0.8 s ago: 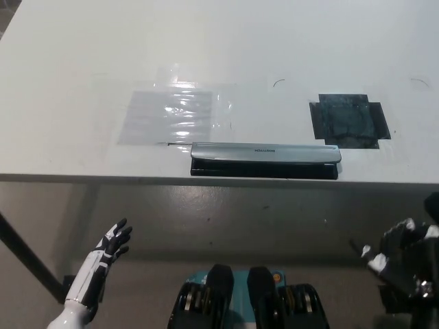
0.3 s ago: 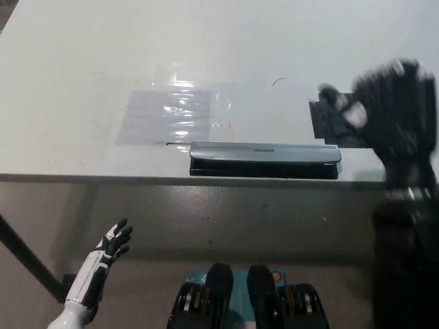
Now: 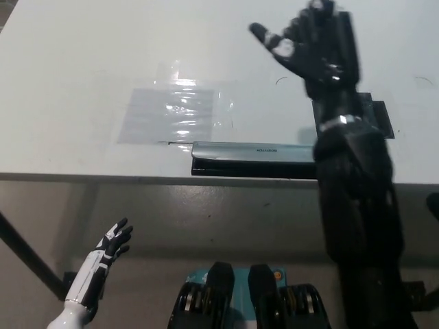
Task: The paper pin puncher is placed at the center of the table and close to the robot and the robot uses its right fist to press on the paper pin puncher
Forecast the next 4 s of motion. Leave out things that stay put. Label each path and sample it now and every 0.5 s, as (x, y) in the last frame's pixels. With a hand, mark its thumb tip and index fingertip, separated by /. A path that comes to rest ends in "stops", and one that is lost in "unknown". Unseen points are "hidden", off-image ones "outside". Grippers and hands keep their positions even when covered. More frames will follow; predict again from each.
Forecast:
left robot hand: (126, 219)/(132, 228) (127, 213)/(133, 221) (126, 210)/(133, 218) (126, 210)/(132, 219) (126, 216)/(132, 224) (127, 224)/(133, 232) (127, 223)/(133, 232) (128, 221)/(133, 230) (126, 217)/(132, 225)
right robot hand: (252, 27)/(285, 33) (195, 83)/(221, 86) (198, 112)/(218, 108) (198, 127)/(217, 123) (198, 133)/(215, 126) (225, 116)/(250, 120) (299, 139)/(330, 144) (369, 227)/(405, 223) (324, 291)/(361, 232)

